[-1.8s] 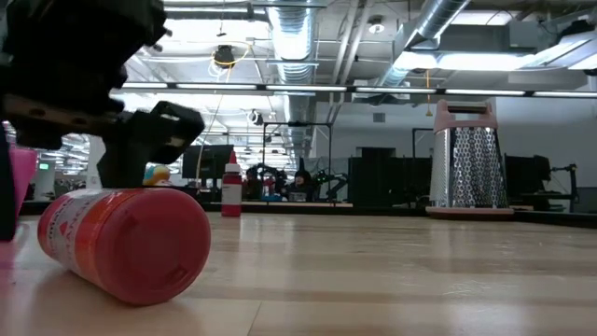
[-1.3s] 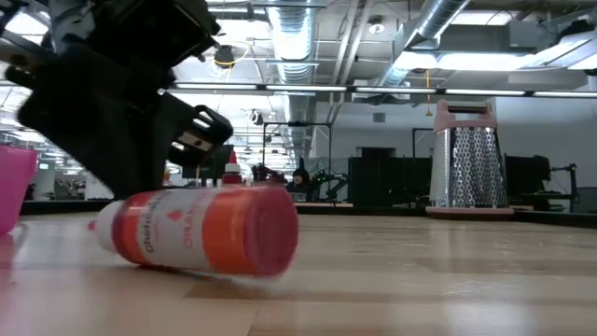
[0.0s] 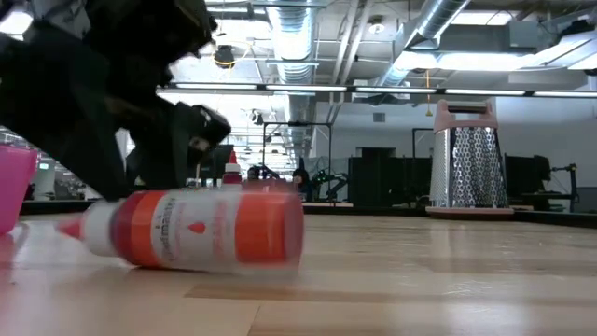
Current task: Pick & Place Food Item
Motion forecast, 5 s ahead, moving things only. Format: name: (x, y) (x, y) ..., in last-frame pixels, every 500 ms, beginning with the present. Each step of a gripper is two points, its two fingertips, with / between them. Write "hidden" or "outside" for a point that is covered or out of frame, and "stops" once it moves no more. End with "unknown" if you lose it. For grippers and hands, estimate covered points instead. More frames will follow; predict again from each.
orange food coloring bottle: (189, 230) (216, 135) (242, 40) hidden hidden hidden hidden hidden hidden hidden hidden
robot's left gripper: (168, 196)/(111, 185) (160, 237)/(108, 233) (215, 140)/(186, 125) outside outside outside outside outside (259, 52)/(247, 21) (223, 8)/outside outside

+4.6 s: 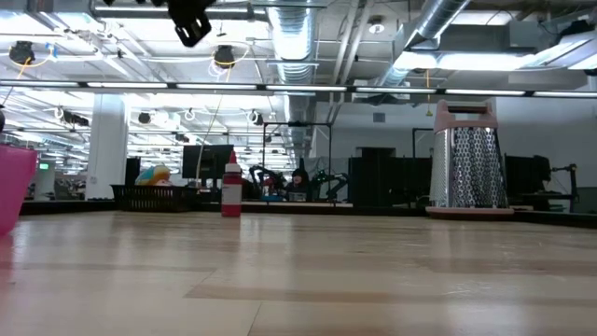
red food coloring bottle: (231, 188) (231, 188) (231, 188) (231, 188) (231, 188) (231, 188) (231, 188) (238, 188) (246, 188) stops
robot's left gripper: outside outside outside outside outside (231, 8)/outside (222, 130)/(225, 120) (230, 173)/(235, 168) (250, 170)/(253, 167) (265, 154)/(265, 154) (244, 127)/(245, 125)
robot's right gripper: outside outside outside outside outside outside outside outside/(444, 6) outside/(439, 4) outside/(431, 4) outside

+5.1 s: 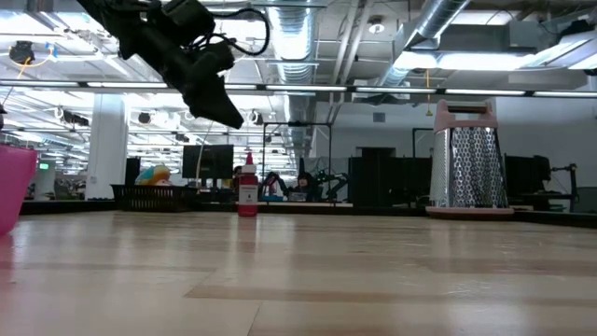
red food coloring bottle: (248, 189) (249, 189) (249, 189) (269, 128) (294, 52) hidden hidden hidden hidden hidden hidden
robot's left gripper: (240, 126)/(241, 123) (250, 152)/(257, 149) (246, 163)/(255, 160) (251, 171)/(256, 170) (281, 79)/(283, 68) outside outside outside outside outside outside

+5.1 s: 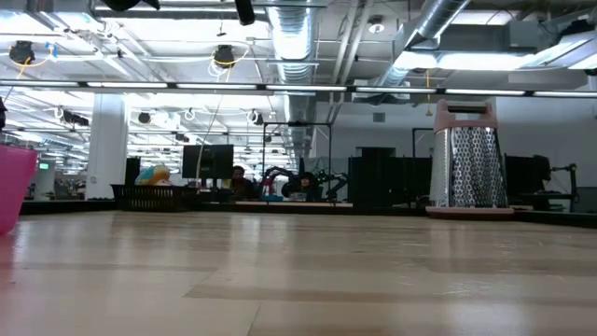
robot's left gripper: outside outside outside outside outside outside outside outside (216, 6)/outside outside (155, 36)/(128, 6)
robot's right gripper: outside outside outside outside outside outside outside outside outside/(519, 5) outside outside

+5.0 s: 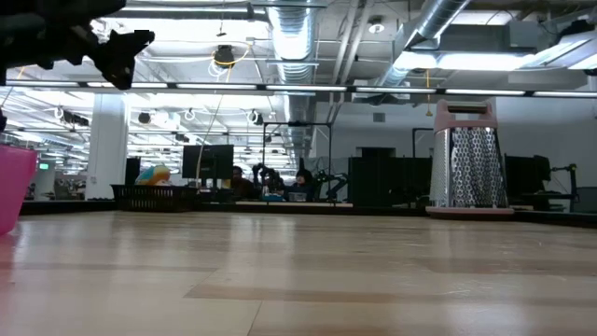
robot's left gripper: (155, 36)/(128, 6) (143, 59)/(112, 33) (160, 89)/(144, 72) (162, 102)/(146, 86) (162, 106)/(146, 91) stops
robot's right gripper: outside outside outside outside outside (448, 36)/(431, 56) (463, 57)/(448, 72) (478, 80)/(464, 93) (481, 73)/(467, 88) stops

